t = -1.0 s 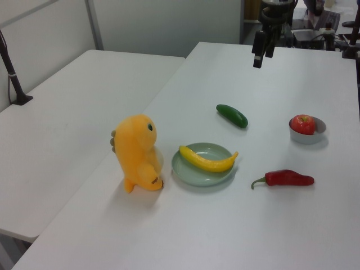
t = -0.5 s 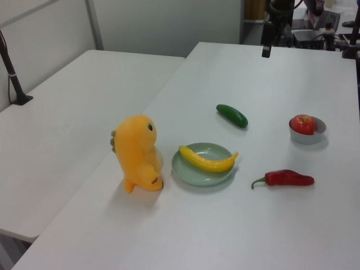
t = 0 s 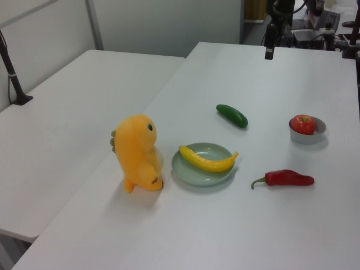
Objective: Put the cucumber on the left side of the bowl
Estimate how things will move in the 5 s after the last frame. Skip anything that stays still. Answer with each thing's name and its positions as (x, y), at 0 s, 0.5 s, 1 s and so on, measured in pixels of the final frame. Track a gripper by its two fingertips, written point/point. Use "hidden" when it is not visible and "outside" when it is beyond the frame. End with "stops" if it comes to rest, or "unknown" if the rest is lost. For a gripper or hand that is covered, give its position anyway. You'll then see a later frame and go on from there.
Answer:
green cucumber: (232, 116) (232, 116) (232, 116) (232, 116) (232, 116) (232, 114) (231, 109) (242, 121) (277, 131) (292, 138) (291, 149)
gripper: (276, 47)/(268, 59) (273, 61)/(262, 73) (262, 78)/(247, 87) (247, 95)/(231, 103) (244, 108)/(227, 116) (239, 116)/(230, 120) (236, 111)/(227, 114) (247, 122)/(239, 128) (281, 131)/(277, 140) (294, 136)/(293, 146) (297, 130)/(296, 148)

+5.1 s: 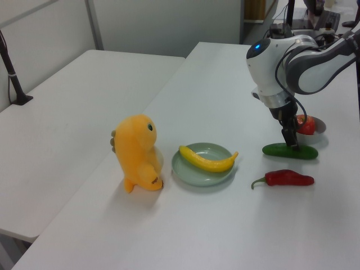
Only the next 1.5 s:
gripper: (296, 129)/(296, 148) (291, 123)/(290, 142) (268, 83)/(257, 96) (257, 63)/(244, 74)

